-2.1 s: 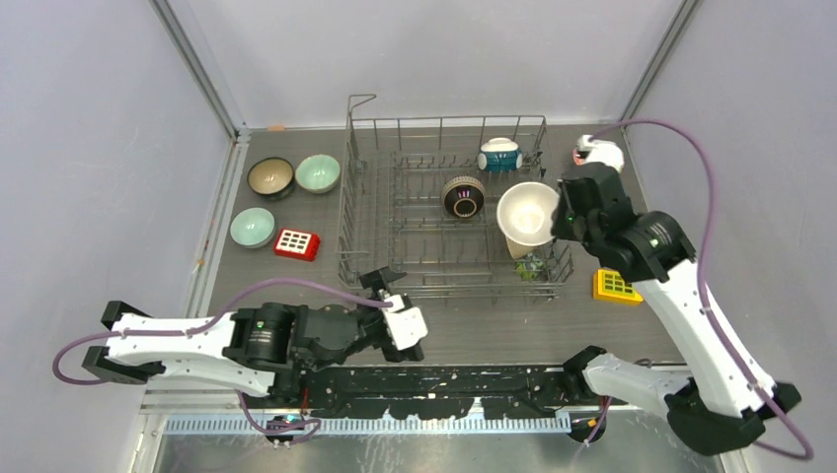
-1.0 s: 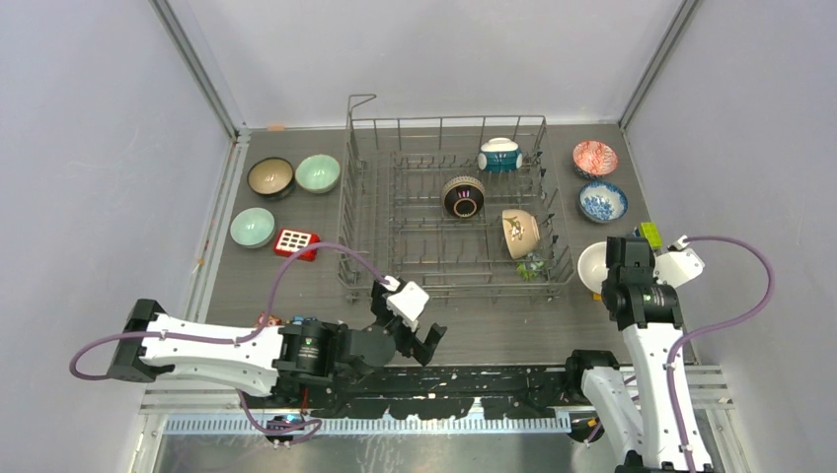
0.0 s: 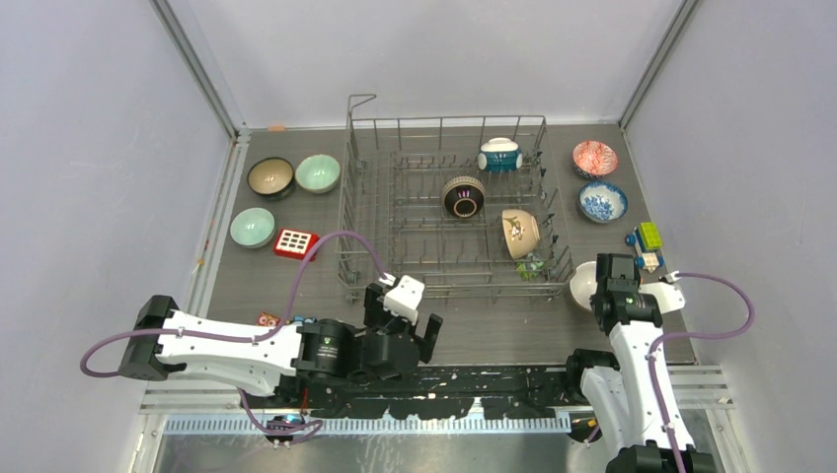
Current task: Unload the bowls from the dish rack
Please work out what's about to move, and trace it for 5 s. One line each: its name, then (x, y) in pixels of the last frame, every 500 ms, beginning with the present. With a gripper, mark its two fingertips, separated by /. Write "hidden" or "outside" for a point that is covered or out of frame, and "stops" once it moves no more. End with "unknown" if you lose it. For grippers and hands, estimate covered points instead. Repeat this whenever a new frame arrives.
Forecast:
white bowl: (592, 285) (594, 279) (599, 258) (595, 243) (594, 243) (599, 249) (600, 250) (600, 250) (600, 250) hidden hidden
robot's left gripper: (397, 304)/(437, 325) (392, 299)/(432, 318) (391, 291)/(432, 311) (401, 284)/(442, 306) (406, 287)/(445, 310) (407, 291)/(446, 314) (410, 286)/(450, 310) (425, 243)/(465, 265) (478, 211)/(513, 217) (486, 223)/(514, 216) (492, 226)/(514, 217)
robot's right gripper: (606, 311)/(607, 313) (606, 304)/(607, 306) (617, 278)/(618, 280) (608, 261)/(609, 262) (604, 265)/(605, 266) (608, 270)/(610, 275) (618, 229)/(630, 261) (577, 173)/(599, 200) (552, 219)/(577, 240) (556, 227)/(582, 247) (555, 231)/(581, 251)

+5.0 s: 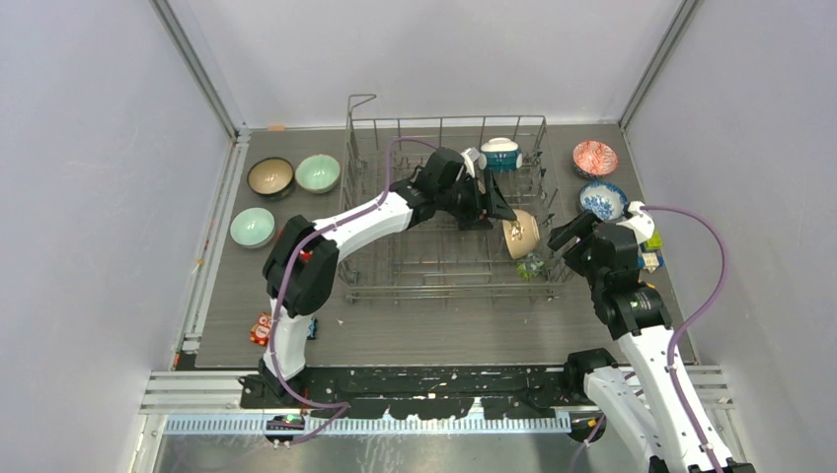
robot's left gripper: (492, 226)/(514, 216) (502, 223)/(518, 213) (498, 229)/(515, 219) (506, 228)/(519, 219) (515, 227)/(523, 221) stops

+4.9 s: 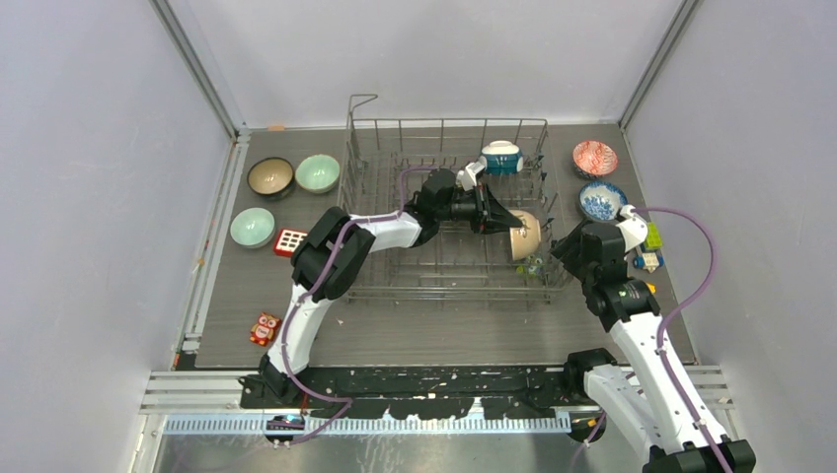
beige floral bowl: (524, 234) (523, 233) (522, 224) (521, 199) (514, 184) (492, 194) (448, 251) (429, 292) (430, 307) stops
robot's left gripper: (522, 225)/(523, 223) (518, 221)/(519, 219) (515, 209)/(515, 207) (516, 197)/(515, 196) (516, 176)/(516, 176) (479, 203)/(480, 204) (429, 294)/(430, 297) (419, 327)/(418, 331) (416, 335)/(414, 338) stops
robot's right gripper: (560, 243)/(581, 259) (562, 246)/(572, 253) (559, 246)/(569, 253) (554, 242)/(576, 258) (567, 215)/(595, 238) (570, 169)/(598, 188) (490, 183)/(519, 188) (469, 234)/(500, 225) (443, 280)/(468, 263) (442, 287)/(458, 274) (445, 297)/(452, 291)

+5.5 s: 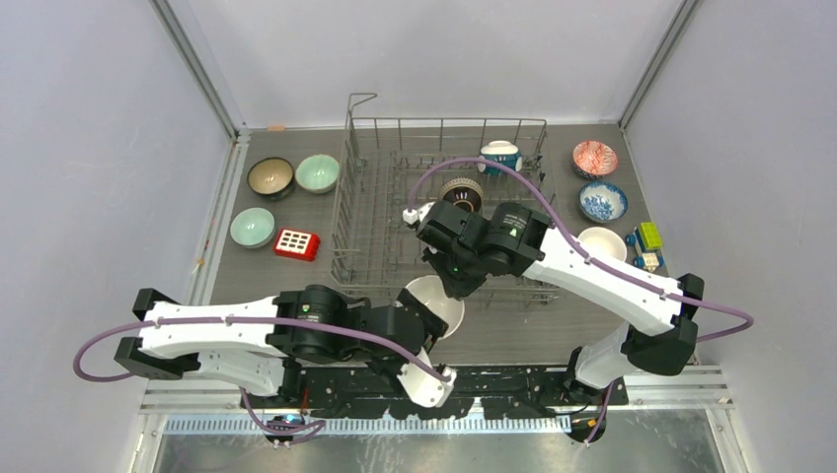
beige floral bowl: (432, 308) (503, 249) (600, 221) (606, 223) (602, 229) (599, 234) (600, 237) (601, 240) stops
robot's left gripper: (425, 310)/(402, 347) (431, 281)/(423, 332) (444, 266)/(460, 314) (427, 257)/(456, 299) (426, 261)/(456, 301) (432, 267)/(460, 307) (435, 271)/(464, 311) (437, 274)/(465, 315) (439, 277)/(467, 317) stops
robot's right gripper: (451, 291)/(453, 290) (548, 207)/(551, 207) (623, 248)/(624, 249) (624, 237)/(625, 239) (616, 251)/(617, 253) (612, 254)/(613, 256) (612, 256)/(613, 258) (613, 261)/(614, 263) (614, 264)/(615, 266) (613, 262)/(616, 268) (614, 256)/(622, 271)

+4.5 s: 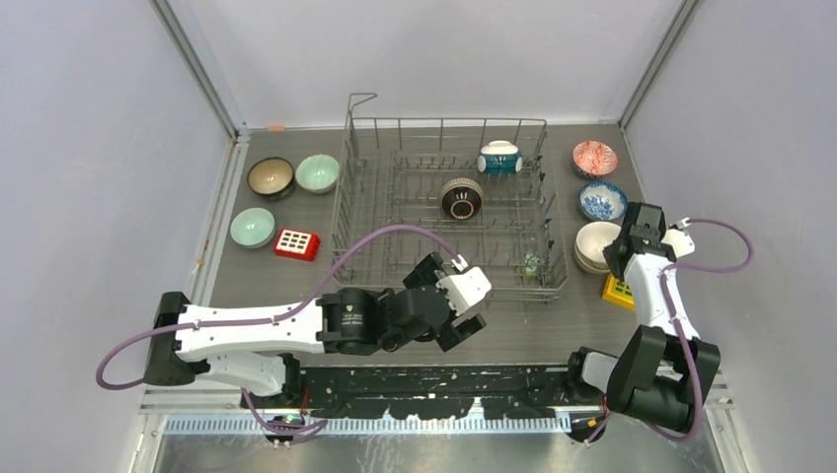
robot's left gripper: (440, 279)/(468, 319) (439, 281)/(467, 321) (436, 283)/(463, 324) (437, 284)/(464, 324) (439, 287)/(465, 327) (441, 288)/(467, 328) (445, 293)/(470, 334) (447, 295)/(472, 337) (452, 284)/(478, 326) (451, 207)/(486, 241) (401, 206)/(441, 232)
robot's right gripper: (613, 262)/(616, 267) (615, 256)/(622, 271) (618, 260)/(623, 270) (615, 264)/(618, 269) (619, 245)/(631, 264) (622, 233)/(634, 248) (620, 241)/(628, 250) (619, 243)/(627, 252) (603, 166)/(619, 182) (542, 192)/(557, 205) (533, 196)/(555, 212)

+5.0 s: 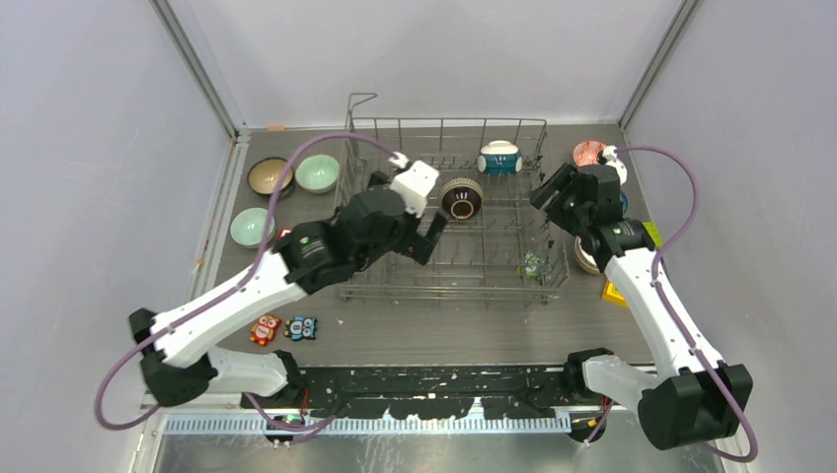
wire dish rack: (449, 212) (449, 212) (449, 212) (449, 212) (450, 213) (449, 226) (447, 242) stops
dark patterned bowl: (460, 199) (460, 199) (460, 199) (461, 199) (462, 200) (461, 212) (459, 228) stops
teal and white bowl: (500, 158) (500, 158) (500, 158) (500, 158) (500, 158) (500, 170) (500, 185) stops
robot's left gripper: (396, 207)/(436, 232) (342, 217)/(386, 236) (322, 208)/(363, 213) (337, 218)/(362, 219) (341, 235)/(349, 236) (339, 251)/(345, 251) (332, 269)/(338, 270) (328, 280)/(347, 282) (309, 259)/(351, 265) (312, 253)/(354, 257) (317, 253)/(358, 256)
robot's right gripper: (532, 195)/(555, 211) (505, 161)/(519, 183) (558, 146)/(577, 168) (559, 186)/(579, 207) (553, 223)/(569, 237) (560, 248)/(568, 254) (558, 268)/(566, 273) (556, 253)/(580, 270) (530, 185)/(547, 203) (510, 177)/(520, 205) (515, 181)/(523, 209)

